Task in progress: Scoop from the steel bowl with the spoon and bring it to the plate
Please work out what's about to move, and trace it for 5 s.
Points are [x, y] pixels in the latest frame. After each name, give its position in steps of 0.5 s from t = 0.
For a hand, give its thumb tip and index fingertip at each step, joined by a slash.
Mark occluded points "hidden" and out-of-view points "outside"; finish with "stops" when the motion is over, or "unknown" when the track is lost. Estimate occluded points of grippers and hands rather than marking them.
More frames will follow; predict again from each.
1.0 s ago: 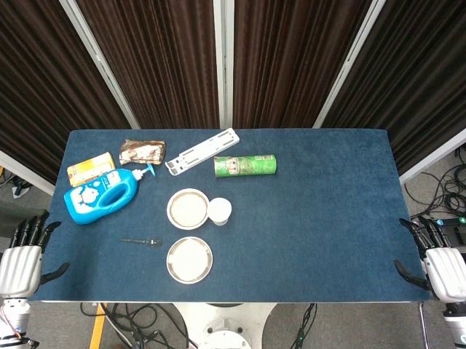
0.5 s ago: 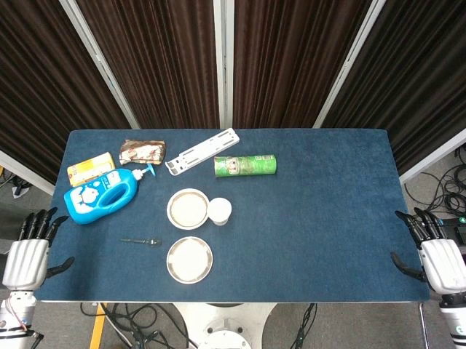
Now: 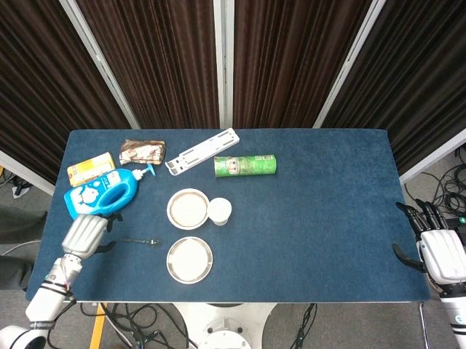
metal spoon: [143, 241] [143, 241] [141, 241] [141, 241] [135, 233] [144, 206] [164, 200] [164, 199] [171, 204] [175, 208] [173, 208]
left robot hand: [115, 243]/[122, 219] [133, 246]/[136, 233] [133, 245]/[135, 236] [131, 244]/[133, 238] [124, 233]/[127, 228] [133, 205]/[137, 200] [153, 198]/[157, 193] [155, 196]/[160, 192] [161, 200]/[165, 196] [165, 203]/[169, 199] [162, 205]/[167, 201]
right robot hand: [393, 244]/[396, 203] [393, 246]/[396, 205] [395, 247]/[398, 207] [395, 248]/[398, 207] [396, 248]/[400, 207] [399, 246]/[402, 204] [403, 246]/[407, 205] [404, 248]/[408, 207] stops

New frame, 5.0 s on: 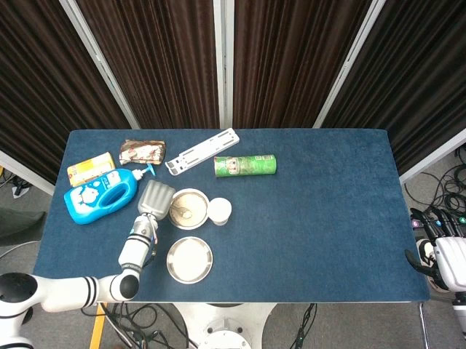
metal spoon: [173, 208] [165, 204] [180, 195] [200, 195] [205, 199] [207, 200] [194, 204] [172, 223] [174, 255] stops
left robot hand: [162, 205]/[167, 201] [153, 203]/[157, 198] [169, 193]/[173, 188] [188, 191]/[194, 187] [193, 192]/[200, 189] [195, 192]/[201, 190] [182, 199]/[188, 195] [160, 221]/[165, 215] [164, 253]/[169, 246] [153, 253]/[159, 237] [101, 239]/[101, 201]
right robot hand: [406, 250]/[411, 208] [405, 249]/[409, 207] [408, 247]/[412, 206] [412, 249]/[417, 207] [413, 251]/[419, 208] [413, 252]/[419, 209] [412, 251]/[419, 209] [411, 250]/[418, 207] [410, 250]/[416, 208] [412, 253]/[419, 210] [411, 258]/[419, 215]

